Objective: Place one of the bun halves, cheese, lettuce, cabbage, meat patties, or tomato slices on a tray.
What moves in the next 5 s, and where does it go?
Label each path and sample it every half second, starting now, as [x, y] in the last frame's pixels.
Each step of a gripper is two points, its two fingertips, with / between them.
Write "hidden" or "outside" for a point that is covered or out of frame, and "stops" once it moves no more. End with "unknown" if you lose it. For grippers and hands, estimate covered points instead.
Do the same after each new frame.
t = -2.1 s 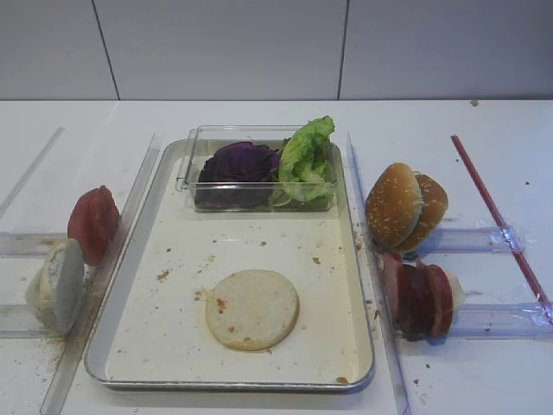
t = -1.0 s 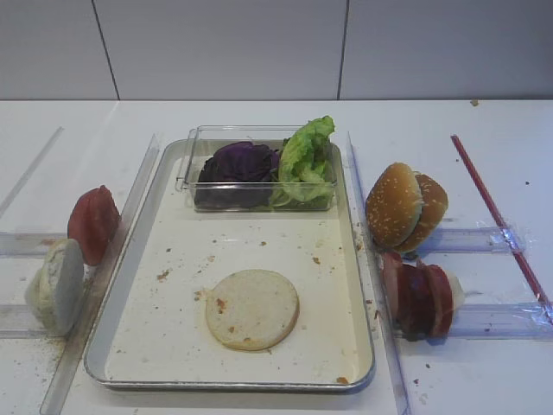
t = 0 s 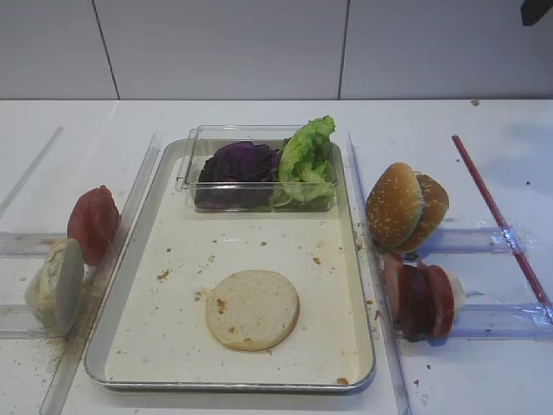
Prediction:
green lettuce leaf: [306, 157] [306, 157] [306, 157] [306, 157] [305, 159] [304, 162] [302, 158] [297, 144] [288, 113] [272, 115] [264, 162]
robot's right gripper: [526, 15]/outside [432, 50]/[479, 57] [287, 101]/[328, 104] [276, 139]/[314, 141] [278, 155]/[315, 156] [284, 170]/[310, 170] [295, 169]/[299, 169] [290, 144]/[295, 144] [283, 105]/[288, 106] [261, 97]/[267, 98] [249, 157]/[255, 157]

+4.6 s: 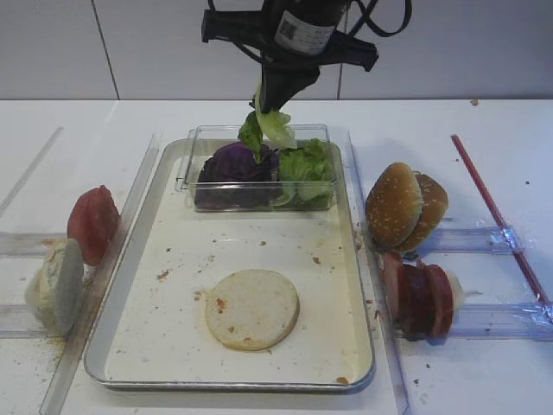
green lettuce leaf: [268, 118] [263, 173] [258, 229] [252, 285] [253, 293] [256, 291] [259, 289] stops
robot's right gripper: [261, 108]/[266, 109] [245, 175]/[251, 175] [228, 245]/[234, 244] [236, 280]/[242, 279] [236, 293]/[245, 291] [217, 296]/[269, 285] [222, 294]/[275, 281] [223, 271]/[278, 258] [214, 210]/[268, 199] [269, 154]/[319, 154] [357, 97]/[406, 100]

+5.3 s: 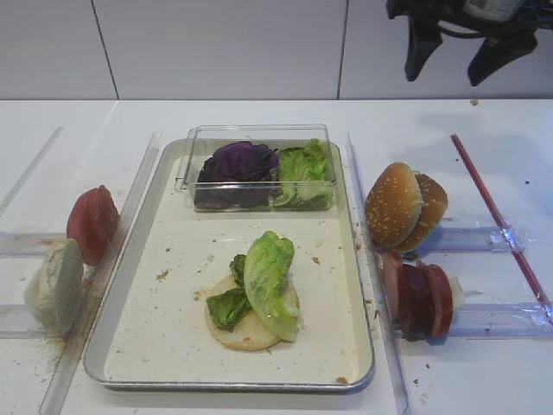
robot's right gripper: [414, 73]/[465, 76] [463, 33]/[517, 36] outside outside outside outside stops

